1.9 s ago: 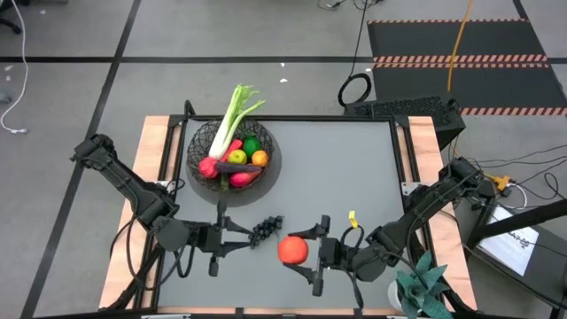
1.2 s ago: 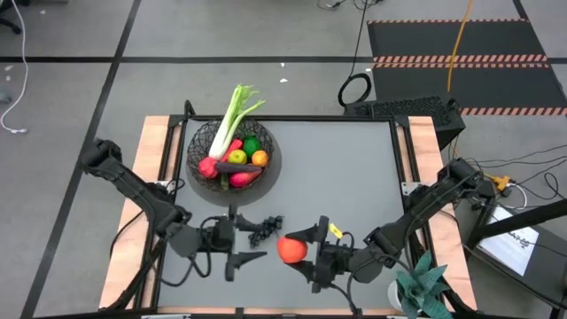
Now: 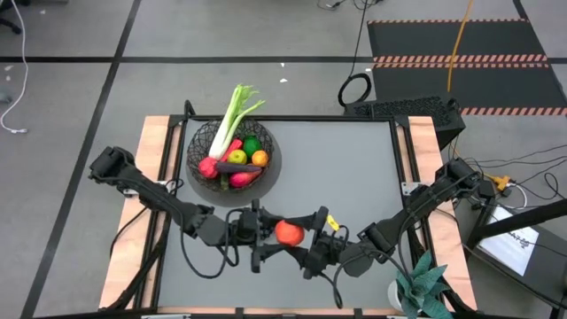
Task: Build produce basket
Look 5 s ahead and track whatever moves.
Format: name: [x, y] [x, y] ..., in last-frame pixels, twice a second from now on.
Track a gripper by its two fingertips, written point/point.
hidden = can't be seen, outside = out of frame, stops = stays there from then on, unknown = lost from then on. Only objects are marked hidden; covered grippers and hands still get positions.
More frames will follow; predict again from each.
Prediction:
red-orange tomato: [290, 232] [271, 221] [245, 178] [224, 160] [217, 154] stops
robot's left gripper: [289, 222]/[291, 244] [271, 211]/[273, 234] [240, 171]/[251, 188] [212, 150]/[228, 161] [202, 148]/[220, 156] [205, 146]/[226, 157] [217, 154]/[237, 169] [220, 161]/[239, 177] [228, 170]/[245, 188] stops
robot's right gripper: [281, 245]/[286, 221] [290, 251]/[299, 224] [297, 249]/[307, 224] [295, 244]/[305, 219] [292, 245]/[302, 219] [291, 242]/[298, 217] [285, 238]/[288, 213] [291, 223]/[293, 200] [286, 222]/[287, 205] [281, 221]/[281, 212] [281, 218]/[281, 217]

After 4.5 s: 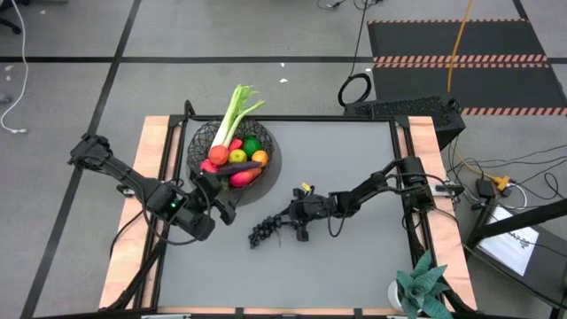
bunch of dark grapes: [266, 230] [271, 229] [277, 227] [283, 225] [291, 218] [304, 243] [316, 262] [322, 262] [321, 255] [305, 230] [297, 217]
robot's right gripper: [281, 221]/[281, 212] [281, 218]/[281, 217] [288, 221]/[288, 221] [287, 218]/[287, 218] [296, 212]/[296, 212] [308, 227]/[308, 227] [322, 248]/[322, 248] [325, 255]/[325, 255] [323, 239]/[323, 238] [314, 199]/[314, 199] [303, 208]/[303, 208]

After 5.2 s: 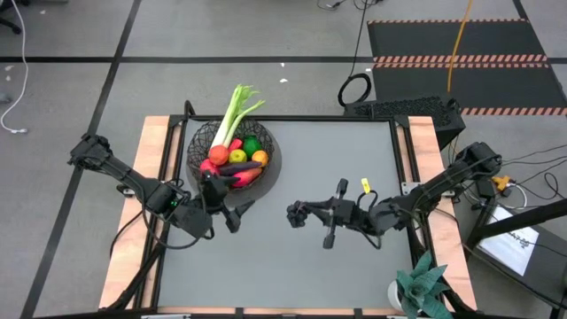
bunch of dark grapes: [297, 214] [296, 212] [295, 210] [294, 207] [296, 212] [292, 208] [261, 181] [243, 160] [234, 147] [229, 144] [229, 143]
robot's left gripper: [241, 178]/[255, 200] [270, 184]/[283, 210] [288, 184]/[298, 210] [296, 192]/[301, 207] [300, 206]/[300, 206] [294, 202]/[294, 203] [262, 180]/[262, 180] [232, 137]/[232, 138] [237, 131]/[238, 132] [221, 133]/[230, 140] [211, 164]/[215, 169]
robot's right gripper: [303, 204]/[303, 204] [302, 197]/[302, 197] [301, 201]/[301, 201] [301, 202]/[301, 201] [301, 203]/[301, 203] [300, 210]/[302, 203] [312, 222]/[313, 208] [314, 227]/[315, 213] [315, 218]/[317, 206] [316, 215]/[317, 210] [326, 208]/[326, 207]

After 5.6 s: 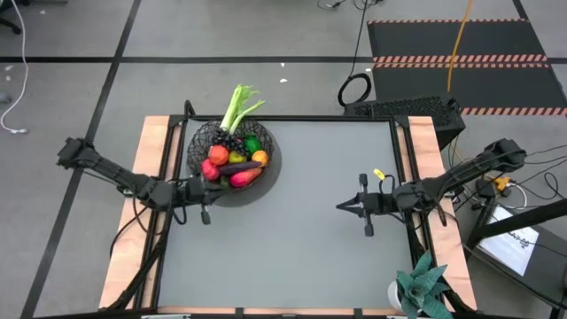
robot's left gripper: [231, 189]/[231, 190] [235, 188]/[235, 188] [235, 187]/[235, 188] [235, 187]/[235, 188] [235, 187]/[235, 188] [235, 188]/[235, 189] [230, 189]/[230, 190] [222, 190]/[222, 190] [218, 185]/[218, 185] stops
robot's right gripper: [336, 207]/[336, 207] [343, 204]/[343, 204] [348, 198]/[348, 198] [351, 185]/[351, 185] [356, 189]/[356, 189] stops

